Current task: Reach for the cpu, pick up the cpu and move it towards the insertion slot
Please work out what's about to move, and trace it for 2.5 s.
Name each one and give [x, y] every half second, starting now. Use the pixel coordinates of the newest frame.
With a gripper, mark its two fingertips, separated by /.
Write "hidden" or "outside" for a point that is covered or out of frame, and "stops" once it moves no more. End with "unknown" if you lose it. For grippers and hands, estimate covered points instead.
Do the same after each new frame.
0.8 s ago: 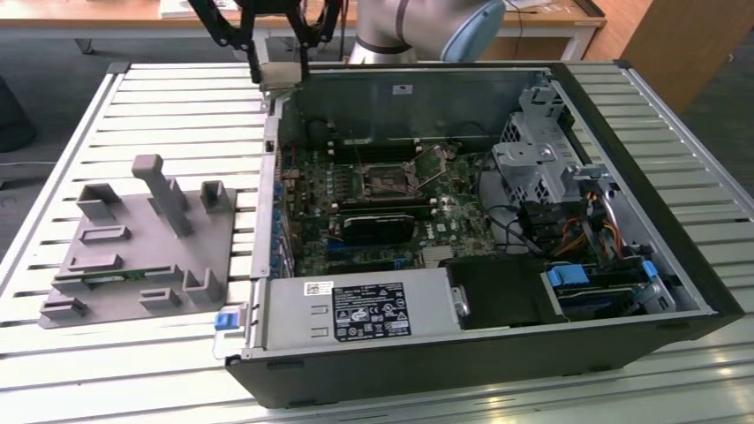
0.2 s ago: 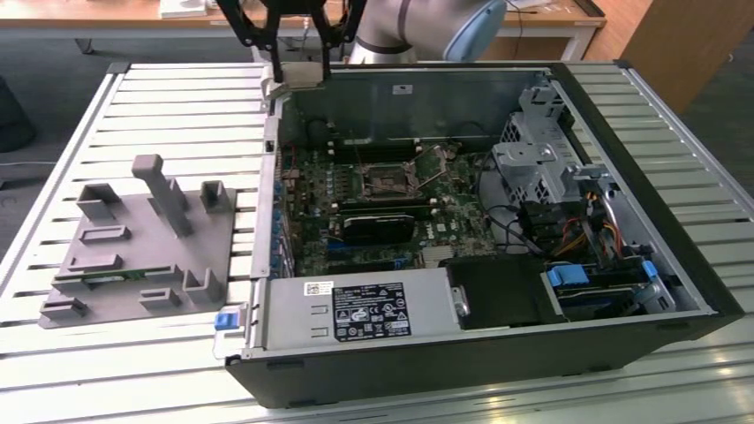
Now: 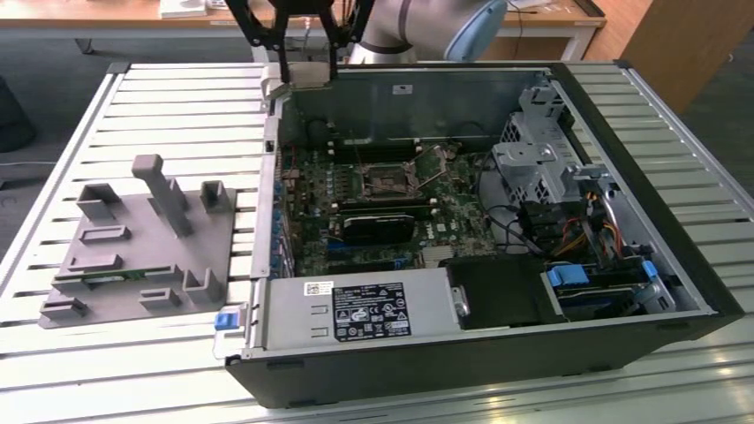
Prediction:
silver square CPU: [309, 74] [323, 74] [336, 74] [349, 74] [361, 74] [369, 74]
gripper: [332, 72]/[292, 73] [348, 72]/[308, 73] [360, 71]/[321, 73] [372, 71]/[333, 73] [384, 72]/[346, 73] [398, 72]/[360, 73]

